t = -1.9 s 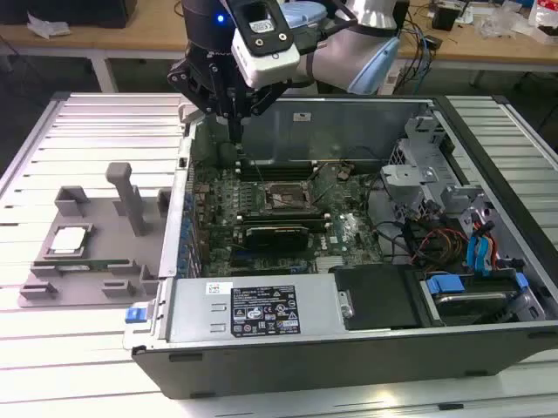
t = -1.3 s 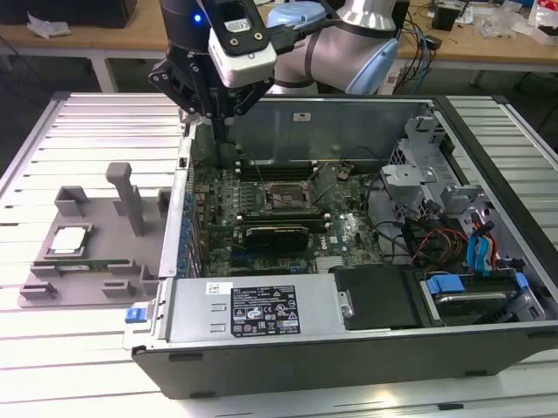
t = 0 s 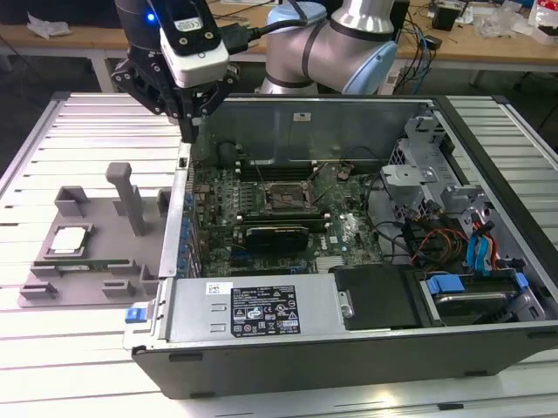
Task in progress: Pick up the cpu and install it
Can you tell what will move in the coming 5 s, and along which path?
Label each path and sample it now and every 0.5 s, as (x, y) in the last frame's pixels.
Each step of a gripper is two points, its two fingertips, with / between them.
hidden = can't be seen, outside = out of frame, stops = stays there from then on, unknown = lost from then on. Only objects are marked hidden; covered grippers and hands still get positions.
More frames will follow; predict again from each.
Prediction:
gripper: (195, 139)/(195, 139) (187, 139)/(187, 139) (181, 139)/(181, 139) (172, 139)/(172, 139) (165, 140)/(165, 140) (158, 140)/(157, 140) (149, 140)/(148, 140) (142, 140)/(141, 140) (134, 140)/(133, 140) (122, 140)/(122, 140) (113, 141)/(113, 141)

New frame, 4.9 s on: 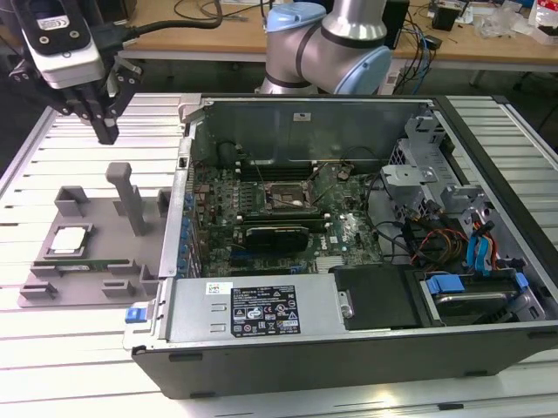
gripper: (114, 140)/(114, 140) (104, 141)/(103, 141) (95, 141)/(95, 141) (87, 141)/(86, 141) (75, 141)/(74, 141) (68, 142)/(68, 142) (61, 142)/(61, 142) (53, 142)/(53, 142) (42, 142)/(41, 142) (32, 143)/(32, 143) (21, 143)/(21, 143)

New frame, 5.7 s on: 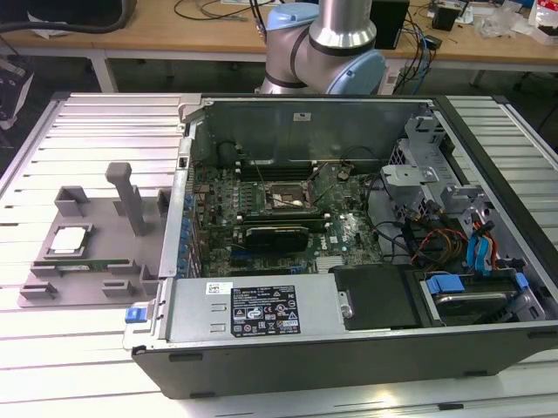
gripper: (19, 143)/(18, 143) (19, 143)/(18, 143) (22, 144)/(15, 143) (36, 143)/outside (37, 144)/outside (40, 148)/(2, 147) (42, 152)/(4, 151) (43, 154)/(6, 153) (44, 156)/(8, 155) (47, 161)/(11, 160) (48, 162)/(12, 162)

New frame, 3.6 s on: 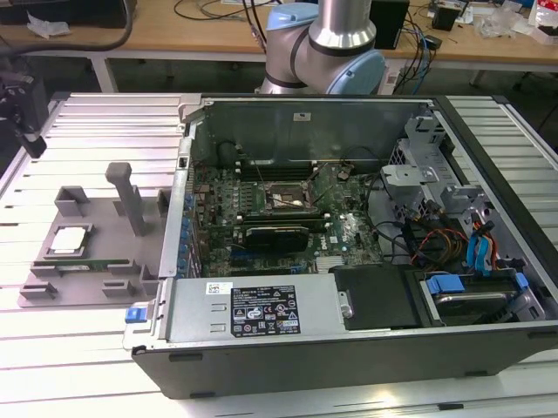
gripper: (43, 154)/(6, 153) (45, 157)/(8, 156) (47, 161)/(11, 160) (48, 163)/(12, 163) (50, 167)/(15, 166) (52, 170)/(17, 169) (53, 172)/(18, 171) (54, 173)/(19, 173) (55, 175)/(20, 174) stops

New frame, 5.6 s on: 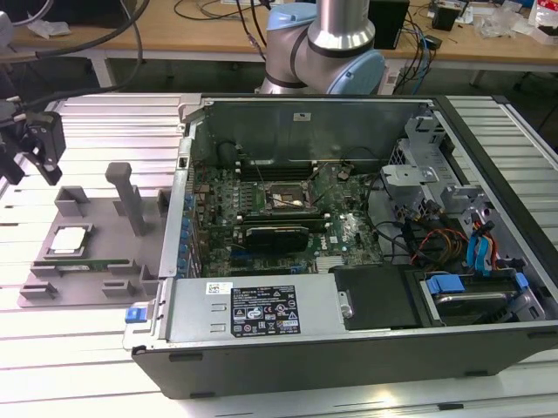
gripper: (59, 181)/(25, 180) (59, 182)/(25, 181) (60, 182)/(26, 182) (60, 183)/(26, 183) (61, 185)/(28, 185) (62, 187)/(29, 186) (64, 189)/(30, 189) (63, 193)/(29, 193) (64, 196)/(30, 197) (65, 199)/(32, 200) (67, 201)/(33, 202)

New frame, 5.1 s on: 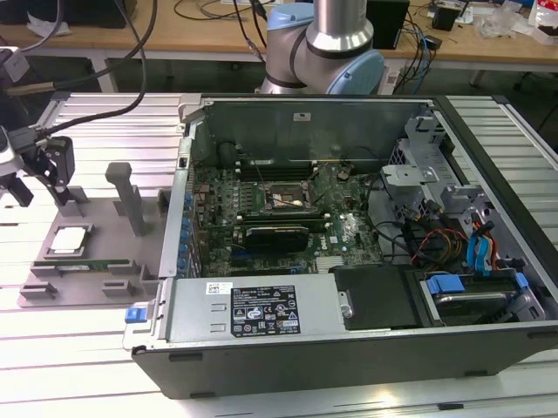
gripper: (67, 201)/(34, 202) (69, 204)/(36, 205) (70, 206)/(37, 207) (71, 208)/(39, 209) (72, 210)/(40, 211) (74, 213)/(42, 214) (75, 215)/(43, 216) (76, 217)/(45, 217) (78, 219)/(46, 220) (83, 233)/(53, 234) (82, 237)/(53, 238)

